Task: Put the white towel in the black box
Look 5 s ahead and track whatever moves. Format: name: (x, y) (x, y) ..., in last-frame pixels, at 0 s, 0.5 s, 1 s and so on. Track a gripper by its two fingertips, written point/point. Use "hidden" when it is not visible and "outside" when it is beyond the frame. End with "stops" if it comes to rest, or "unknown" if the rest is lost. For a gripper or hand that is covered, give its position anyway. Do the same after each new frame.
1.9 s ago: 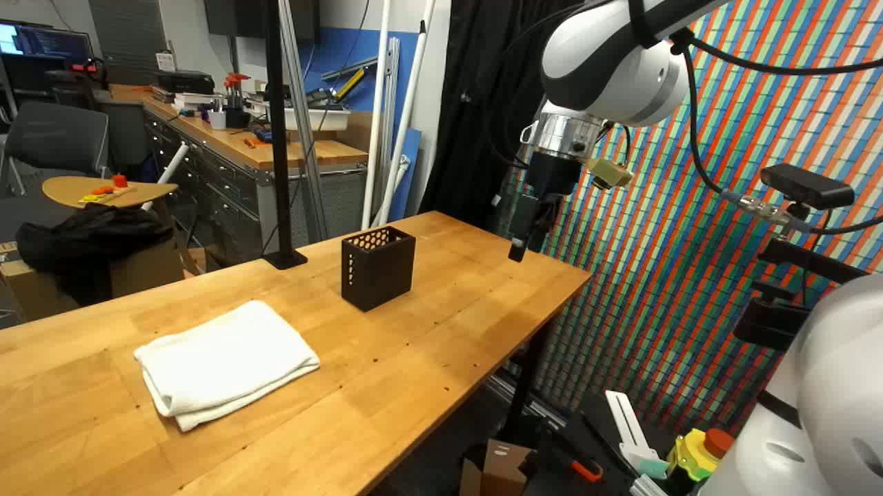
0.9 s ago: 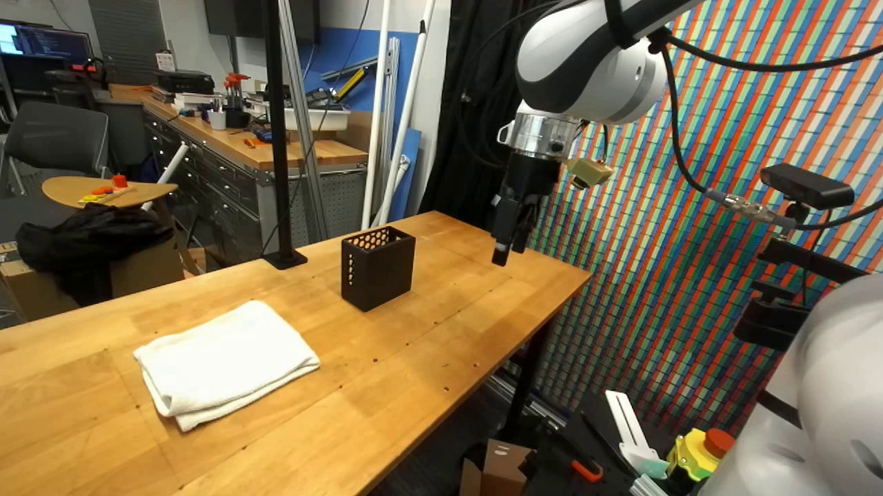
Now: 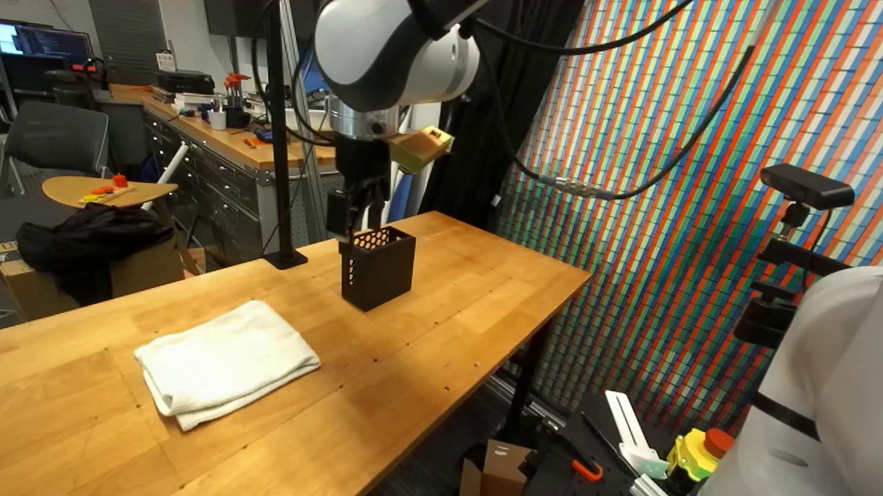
white towel: (226, 361) (226, 361) (226, 361) (226, 361) (226, 361) (226, 360) (227, 355) (235, 341) (259, 304) (291, 265) (342, 228)
gripper: (374, 227)/(349, 251) (308, 225)/(281, 253) (275, 246)/(244, 276) (261, 285)/(225, 318) (241, 329)/(200, 367) (242, 350)/(202, 389) (241, 363)/(218, 385) (236, 364)/(231, 369) (253, 315)/(250, 317) (294, 264)/(291, 266) (344, 220)/(342, 222)

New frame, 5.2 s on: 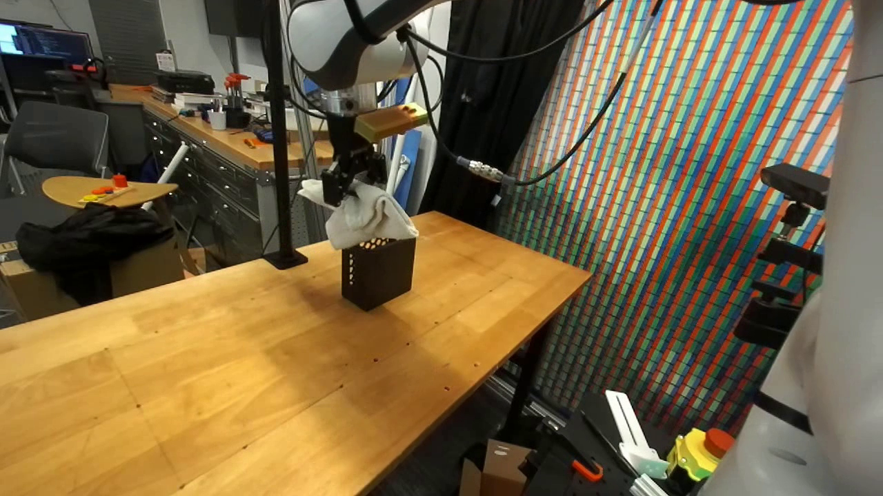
white towel: (363, 215) (398, 201) (400, 200) (394, 210) (385, 222) (378, 233) (380, 233) (382, 231) stops
gripper: (364, 207)/(362, 208) (399, 196)/(397, 197) (400, 196)/(398, 197) (394, 207)/(392, 208) (384, 221)/(381, 222) (375, 239)/(372, 240) (378, 248)/(375, 248) (372, 258)/(370, 259) (375, 257)/(371, 258) (391, 243)/(372, 249) (399, 217)/(376, 228)

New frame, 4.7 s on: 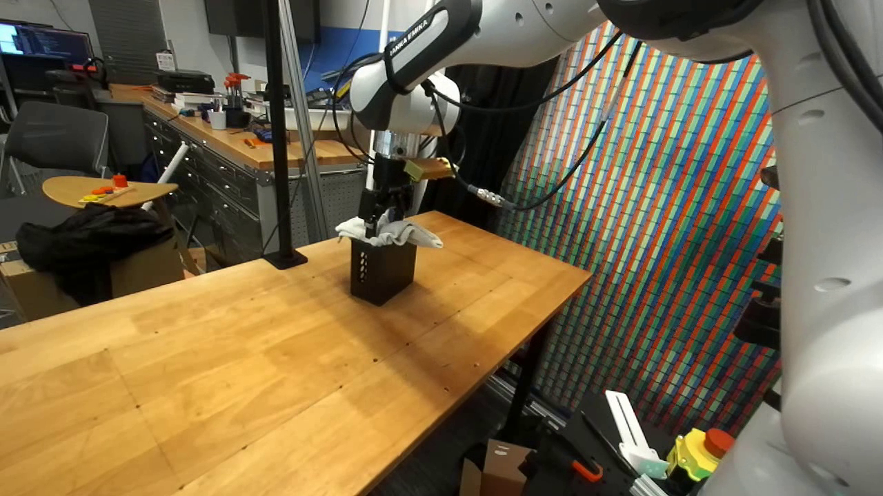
gripper: (397, 230)/(373, 238) (401, 206)/(380, 219) (398, 201)/(388, 208) (390, 206)/(390, 206) (389, 219)/(389, 219) (388, 238)/(387, 238) (391, 251)/(391, 251) (392, 255)/(392, 255) (393, 252)/(392, 252) (400, 215)/(400, 215) (417, 199)/(417, 199)

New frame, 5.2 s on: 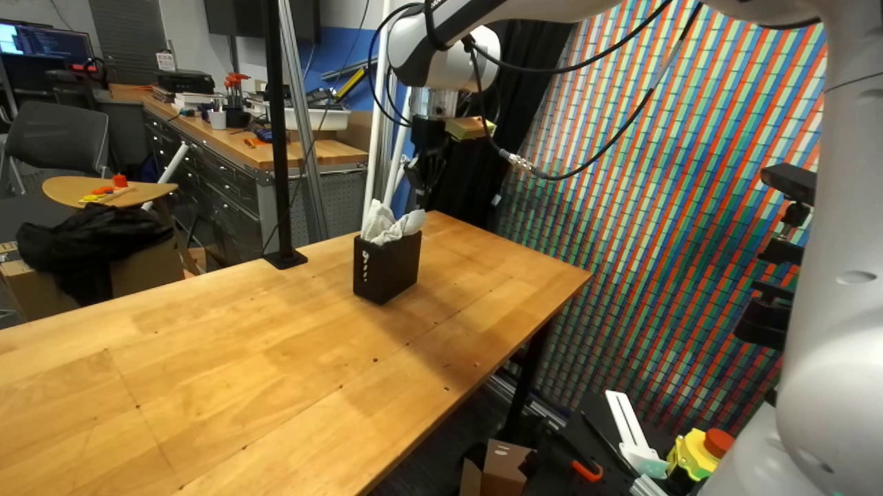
white towel: (390, 231) (390, 231) (388, 231) (387, 231) (385, 231) (384, 233) (383, 239) (382, 245) stops
gripper: (424, 203)/(423, 203) (433, 217)/(433, 217) (428, 226)/(428, 226) (422, 226)/(422, 226) (417, 221)/(417, 222) (404, 221)/(404, 221) (398, 225)/(398, 225) (400, 245)/(400, 245) (395, 262)/(395, 262) (393, 259)/(393, 259) (387, 222)/(387, 222)

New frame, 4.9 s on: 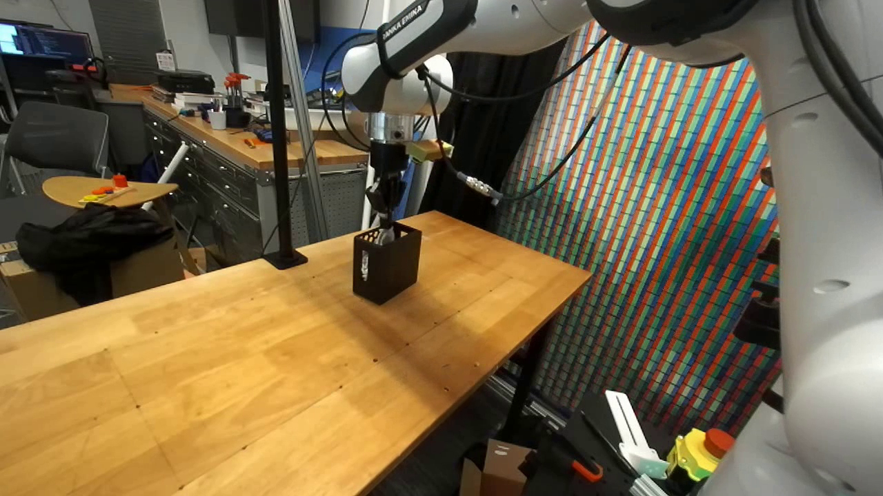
gripper: (388, 227)/(387, 227) (387, 206)/(386, 206) (390, 207)/(389, 207) (387, 215)/(386, 215) (389, 227)/(388, 227) (385, 237)/(385, 237) (385, 242)/(385, 242) (383, 240)/(383, 241) (375, 230)/(375, 230) (380, 230)/(380, 230) (386, 237)/(386, 237)

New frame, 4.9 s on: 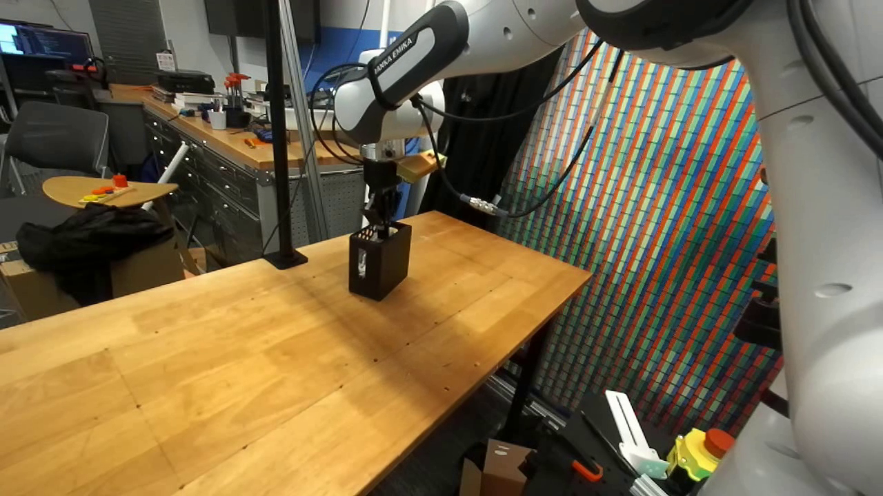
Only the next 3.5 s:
gripper: (385, 236)/(385, 236) (394, 250)/(394, 250) (387, 256)/(387, 256) (387, 261)/(386, 262) (388, 245)/(388, 245) (397, 207)/(397, 207) (408, 195)/(407, 196) unknown

